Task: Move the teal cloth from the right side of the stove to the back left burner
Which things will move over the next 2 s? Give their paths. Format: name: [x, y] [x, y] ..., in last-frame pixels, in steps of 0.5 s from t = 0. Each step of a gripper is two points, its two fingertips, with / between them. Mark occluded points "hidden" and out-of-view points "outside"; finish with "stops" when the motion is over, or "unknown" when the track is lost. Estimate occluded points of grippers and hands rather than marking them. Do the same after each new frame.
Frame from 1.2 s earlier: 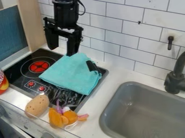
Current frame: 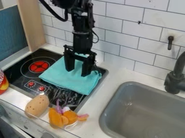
teal cloth: [73, 73] [58, 65] [43, 58] stops
black robot gripper: [70, 70]/[84, 76] [56, 63]/[70, 68] [42, 54]/[55, 59] [31, 50]/[44, 54] [33, 46]/[46, 51]

